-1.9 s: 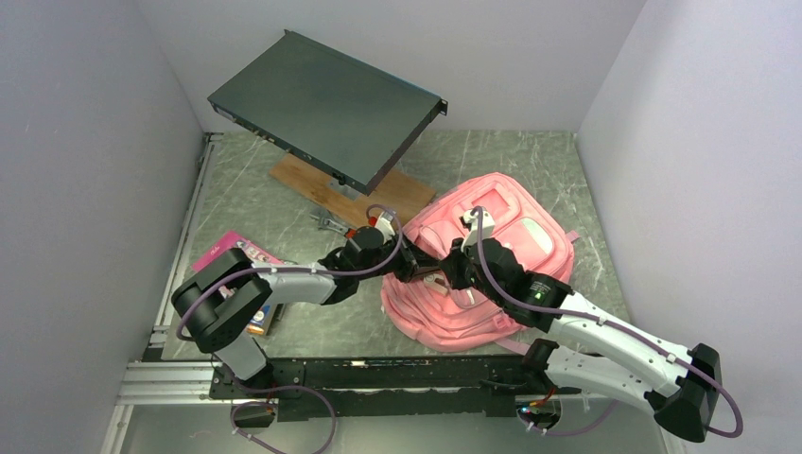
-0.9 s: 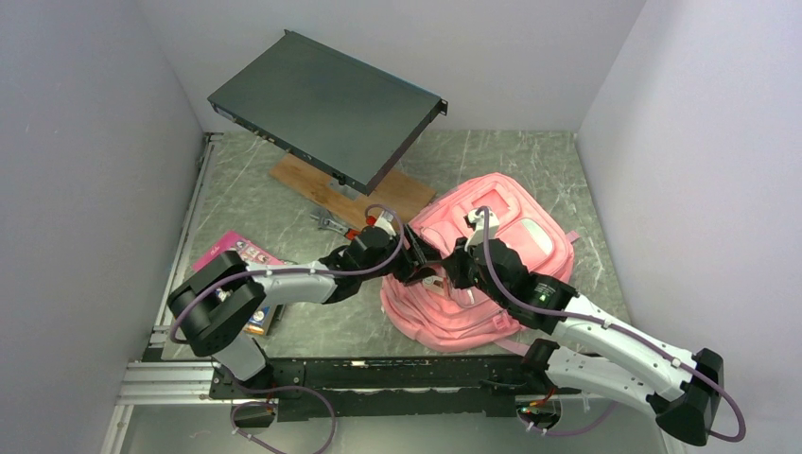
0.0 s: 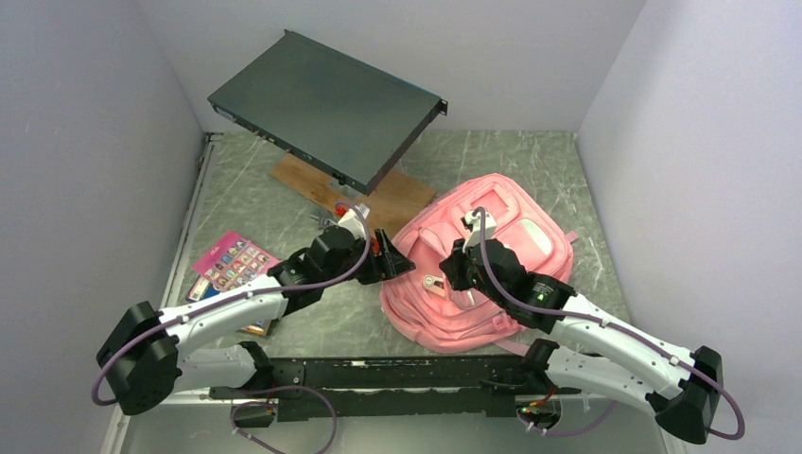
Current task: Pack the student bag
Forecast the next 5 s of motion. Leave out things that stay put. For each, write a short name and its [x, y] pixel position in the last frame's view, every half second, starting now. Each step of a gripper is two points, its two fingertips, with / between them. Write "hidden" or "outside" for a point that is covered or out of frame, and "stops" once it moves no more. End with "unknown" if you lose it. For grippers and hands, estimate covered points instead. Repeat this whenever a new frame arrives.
pink backpack: [477, 263] [477, 263] [477, 263] [477, 265] [479, 268] [480, 270] [480, 270] [480, 271] [479, 272] [478, 273] [471, 282]
robot's left gripper: [392, 269]/[413, 264] [388, 282]/[401, 279] [396, 282]/[406, 279] [407, 278]/[407, 278] [412, 283]/[412, 283] [413, 283]/[413, 283] [414, 285]/[414, 285] [414, 286]/[414, 286] [413, 287]/[413, 287] [413, 285]/[413, 285] [399, 292]/[399, 292]
robot's right gripper: [443, 263]/[444, 263] [442, 265]/[443, 264] [441, 266]/[442, 265] [439, 267]/[441, 267] [423, 281]/[440, 276] [416, 226]/[437, 220] [401, 230]/[414, 221] [400, 232]/[410, 224] [404, 232]/[404, 232] [396, 248]/[397, 248] [392, 279]/[392, 279]

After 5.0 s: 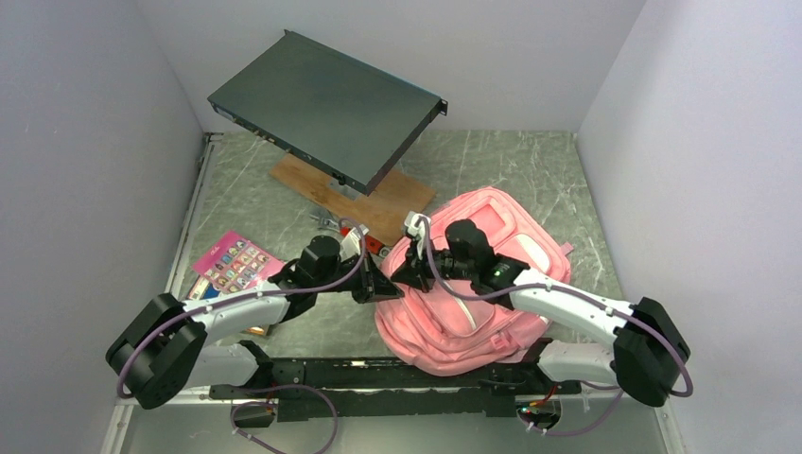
pink backpack: [471, 282] [461, 285] [446, 276] [441, 269] [446, 270] [451, 268] [452, 265] [443, 258] [427, 251] [430, 246] [441, 243]
robot's left gripper: [401, 292]/[401, 292] [388, 290]/[388, 290] [374, 275]/[374, 275] [367, 268]/[367, 268] [343, 272]/[363, 264] [353, 301]/[376, 295] [363, 274]/[363, 274] [351, 256]/[351, 256] [335, 253]/[335, 253] [342, 256]/[342, 256] [366, 267]/[366, 267]
robot's right gripper: [392, 278]/[392, 277] [386, 290]/[386, 289] [387, 307]/[388, 306] [386, 307]/[387, 306] [390, 310]/[390, 309] [390, 312]/[390, 311] [390, 308]/[390, 307] [386, 307]/[386, 305] [399, 308]/[400, 304] [404, 321]/[409, 295] [390, 281]/[422, 263]

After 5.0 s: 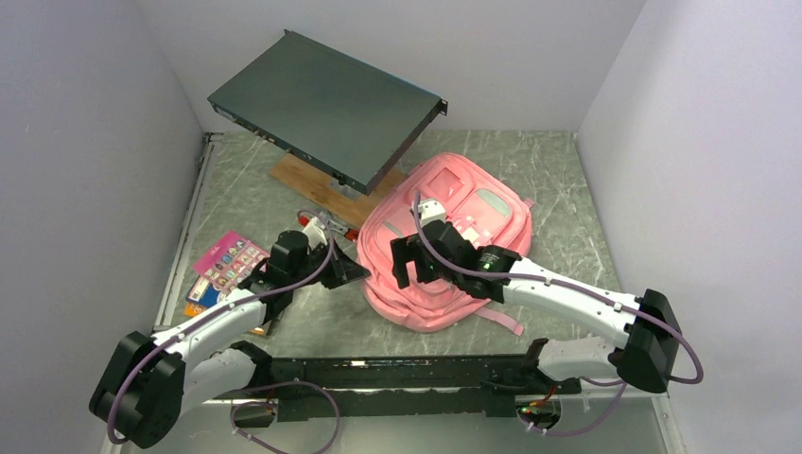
pink backpack: [442, 243] [449, 246] [451, 248] [453, 249] [456, 250] [459, 250] [470, 248] [474, 249] stops
robot's left gripper: [368, 271]/[368, 271] [381, 287]/[381, 287] [384, 292]/[384, 292] [385, 293]/[385, 293] [391, 297]/[391, 297] [387, 297]/[388, 297] [344, 277]/[364, 270] [361, 264]/[371, 259] [368, 257]/[378, 249] [362, 241]/[373, 244] [379, 222]/[389, 235]
robot's right gripper: [394, 271]/[429, 258] [411, 267]/[447, 260] [431, 256]/[468, 252] [421, 274]/[457, 263] [391, 273]/[424, 252] [403, 264]/[408, 261] [426, 254]/[426, 253] [433, 259]/[434, 259] [438, 255]/[439, 254] [447, 249]/[447, 249] [446, 254]/[447, 253]

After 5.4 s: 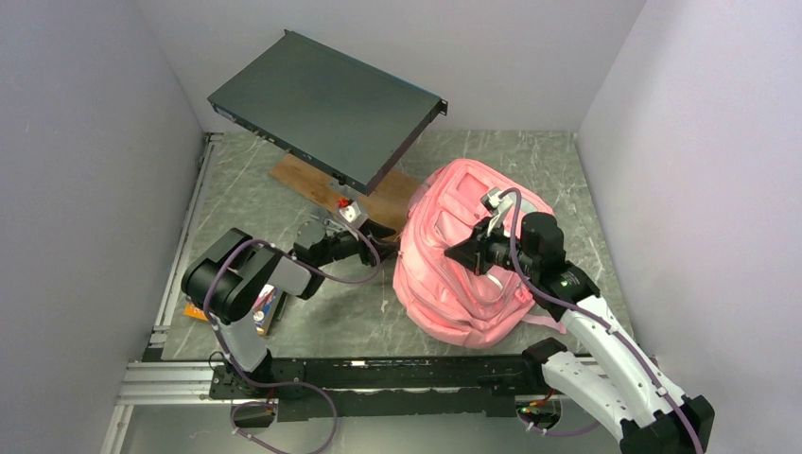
robot's left gripper: [395, 232]/[402, 245] [392, 235]/[400, 245] [395, 243]/[402, 250] [395, 238]/[395, 238] [389, 241]/[389, 241] [381, 249]/[391, 250] [381, 240]/[392, 251] [393, 243]/[403, 257] [404, 241]/[410, 251] [411, 250]/[412, 251] [404, 251]/[404, 251]

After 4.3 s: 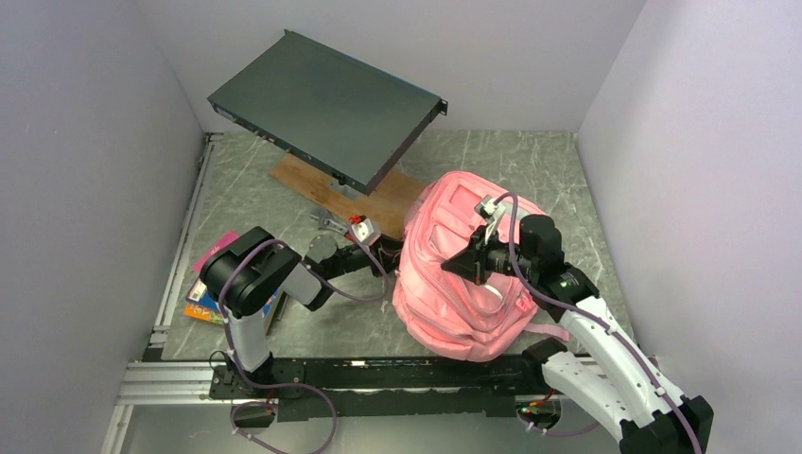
pink backpack: [471, 267] [472, 267] [474, 266] [475, 266] [477, 268] [480, 265] [481, 259] [469, 256] [462, 254] [463, 252] [468, 246]
robot's left gripper: [408, 245]/[412, 254] [406, 248]/[406, 248] [400, 261]/[400, 261] [392, 267]/[392, 267] [404, 274]/[404, 274] [410, 279]/[410, 279] [391, 261]/[404, 278] [400, 276]/[407, 293] [412, 277]/[420, 293] [417, 286]/[417, 286] [421, 293]/[421, 293]
robot's right gripper: [443, 264]/[443, 263] [448, 264]/[453, 260] [426, 250]/[453, 242] [400, 227]/[433, 233] [403, 245]/[432, 250] [426, 251]/[430, 252] [438, 241]/[439, 241] [428, 250]/[429, 250] [429, 249]/[430, 249] [431, 244]/[432, 244] [439, 242]/[440, 242]

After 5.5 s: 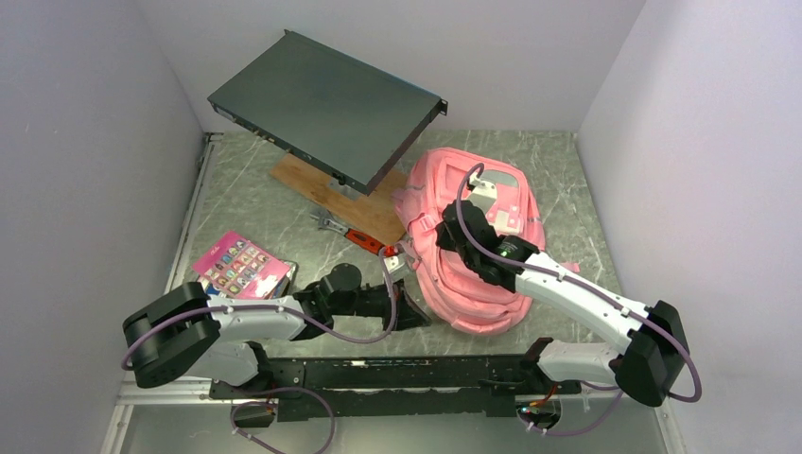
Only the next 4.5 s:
robot's left gripper: [430, 321]/[430, 321] [381, 259]/[403, 278] [408, 252]/[419, 269] [416, 254]/[425, 270] [411, 263]/[420, 278] [420, 269]/[421, 270] [423, 286]/[423, 286] [424, 291]/[424, 291] [406, 281]/[406, 281] [401, 283]/[401, 283]
robot's right gripper: [441, 226]/[442, 226] [440, 228]/[441, 228] [439, 230]/[440, 230] [438, 230]/[439, 230] [438, 230]/[439, 230] [438, 230]/[439, 230] [441, 222]/[442, 222] [445, 203]/[446, 204] [423, 192]/[453, 192] [397, 255]/[408, 251]

